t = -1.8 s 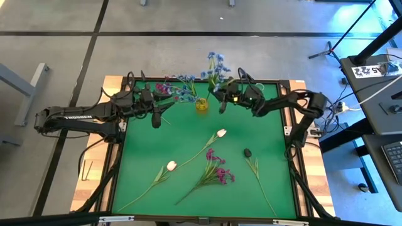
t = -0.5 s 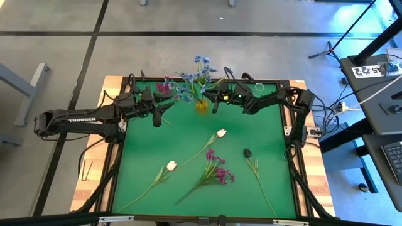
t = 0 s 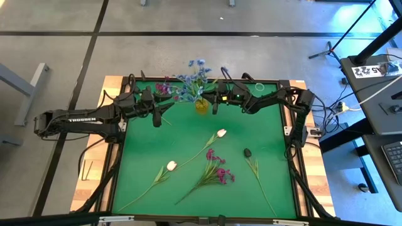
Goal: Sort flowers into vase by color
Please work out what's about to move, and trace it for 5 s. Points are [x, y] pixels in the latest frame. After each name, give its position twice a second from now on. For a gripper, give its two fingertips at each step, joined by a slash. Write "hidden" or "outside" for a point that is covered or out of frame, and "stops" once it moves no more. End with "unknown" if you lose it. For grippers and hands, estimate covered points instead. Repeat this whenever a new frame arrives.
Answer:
robot's right gripper: [200, 94]/[201, 93] [200, 100]/[201, 94] [200, 102]/[202, 96] [200, 103]/[202, 97] [205, 101]/[206, 95] [212, 104]/[214, 98] [222, 107]/[223, 101] [231, 113]/[231, 111] [240, 130]/[240, 129] [244, 146]/[245, 138] [252, 161]/[256, 154]

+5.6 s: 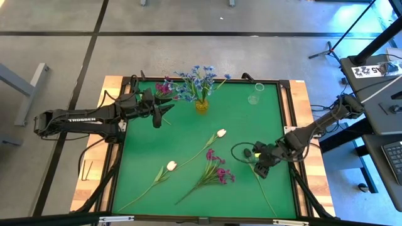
black tulip: [256, 174] [256, 174] [256, 174] [256, 174] [256, 174] [255, 171] [251, 168] [246, 150] [244, 138] [244, 130] [240, 123]
robot's right gripper: [255, 171]/[259, 164] [255, 178]/[261, 171] [255, 179]/[262, 173] [253, 180]/[260, 174] [256, 176]/[261, 173] [258, 174]/[258, 173] [252, 168]/[252, 168] [246, 153]/[246, 153] [244, 141]/[244, 141] [244, 134]/[244, 134] [241, 125]/[241, 125]

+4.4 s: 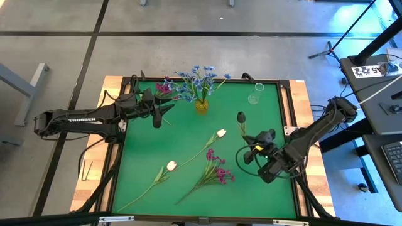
black tulip: [244, 131] [244, 124] [223, 122] [210, 111] [207, 102] [220, 93] [243, 80] [265, 67] [270, 63] stops
robot's right gripper: [244, 136]/[244, 136] [243, 125]/[243, 125] [223, 124]/[223, 124] [213, 115]/[213, 115] [210, 106]/[210, 106] [218, 100]/[218, 100] [252, 80]/[252, 80] [269, 67]/[269, 67] stops

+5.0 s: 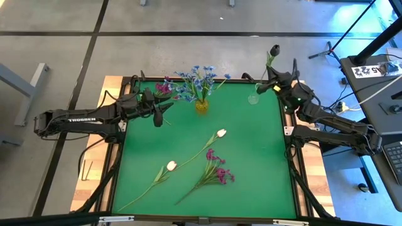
black tulip: [268, 63] [266, 67] [262, 76] [257, 85] stops
black tulip: [149, 105] [149, 105] [149, 105] [149, 105] [149, 105] [149, 105] [149, 105] [149, 105] [149, 105] [151, 103] [156, 95]
robot's left gripper: [171, 98]/[173, 103] [171, 98]/[173, 103] [171, 98]/[173, 104] [170, 98]/[172, 103] [162, 99]/[166, 102] [158, 105]/[162, 106] [150, 109]/[155, 109] [152, 113]/[157, 112] [156, 113]/[161, 112] [157, 112]/[160, 111] [163, 107]/[163, 107]
robot's right gripper: [268, 67]/[268, 67] [266, 71]/[267, 70] [263, 76]/[267, 75] [261, 81]/[267, 79] [258, 87]/[262, 83] [250, 91]/[251, 86] [249, 99]/[249, 94] [250, 106]/[249, 100] [253, 110]/[252, 104] stops

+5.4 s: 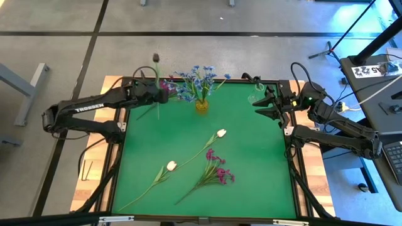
black tulip: [157, 80] [163, 58] [188, 58] [210, 69] [218, 80] [225, 90] [233, 98] [242, 98] [263, 94] [278, 82] [271, 77]
robot's left gripper: [159, 94]/[160, 94] [167, 78]/[167, 78] [192, 86]/[192, 86] [212, 100]/[212, 100] [220, 113]/[220, 113] [224, 120]/[224, 121] [223, 119]/[224, 120] [220, 116]/[221, 119] [204, 107]/[206, 113] [188, 96]/[191, 102] [184, 88]/[188, 93]
robot's right gripper: [256, 111]/[253, 105] [257, 109]/[254, 103] [252, 110]/[249, 104] [236, 113]/[234, 106] [226, 111]/[224, 104] [225, 110]/[223, 103] [223, 108]/[223, 108] [233, 107]/[233, 106] [252, 101]/[252, 100] [270, 86]/[271, 85] [266, 77]/[267, 76]

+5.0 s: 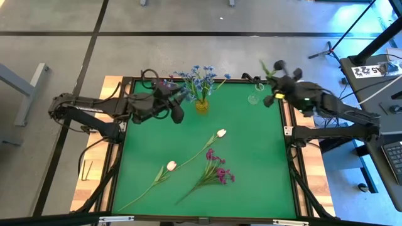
black tulip: [271, 77] [268, 64] [266, 65] [266, 68] [266, 83] [271, 86] stops
robot's left gripper: [184, 88]/[188, 93] [179, 86]/[184, 91] [178, 85]/[183, 89] [178, 85]/[182, 89] [178, 85]/[183, 89] [175, 83]/[180, 87] [160, 78]/[165, 80] [152, 84]/[157, 87] [147, 86]/[153, 88] [139, 87]/[144, 88] [149, 98]/[154, 99]
robot's right gripper: [266, 77]/[267, 76] [265, 67]/[266, 67] [261, 70]/[261, 70] [262, 73]/[263, 72] [267, 77]/[273, 72] [274, 76]/[282, 70] [276, 78]/[282, 70] [276, 88]/[278, 78] [275, 92]/[277, 82] stops

